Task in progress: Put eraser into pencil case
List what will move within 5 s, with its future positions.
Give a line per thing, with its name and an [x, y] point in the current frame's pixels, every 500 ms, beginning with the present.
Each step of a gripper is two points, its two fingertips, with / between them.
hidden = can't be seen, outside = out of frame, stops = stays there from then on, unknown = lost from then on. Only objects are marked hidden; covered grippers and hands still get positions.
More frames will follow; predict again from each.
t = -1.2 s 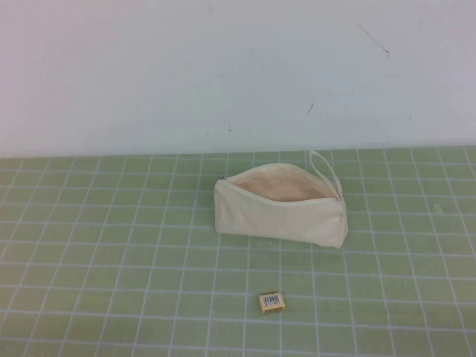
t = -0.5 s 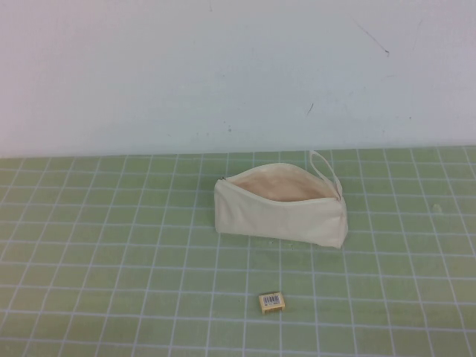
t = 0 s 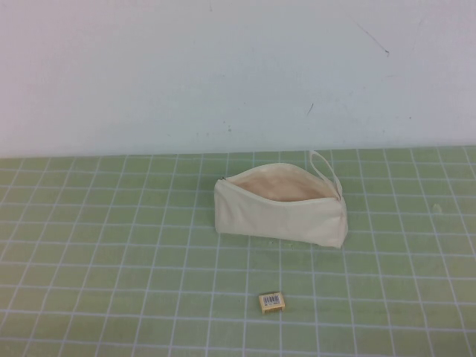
small yellow eraser: [271, 302] [271, 302] [271, 302] [271, 302] [271, 302] [271, 302] [271, 302] [271, 302] hidden [283, 184] hidden
robot's right gripper: outside outside outside outside [379, 290]/[379, 290] [280, 298]/[288, 292] [252, 303]/[286, 287] [255, 305]/[277, 297] [245, 167]/[266, 157] [274, 161]/[294, 153] [289, 142]/[306, 136]

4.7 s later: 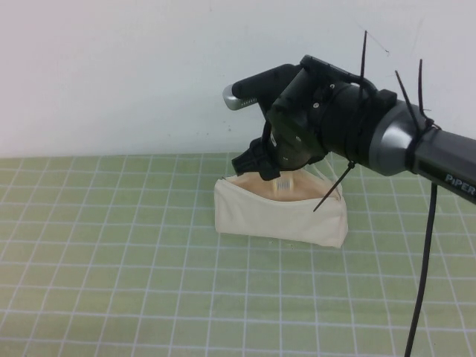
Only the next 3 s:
robot's right gripper: [271, 166]/[295, 156] [301, 109]/[303, 108] [342, 170]/[342, 170] [440, 273]/[440, 272] outside outside outside

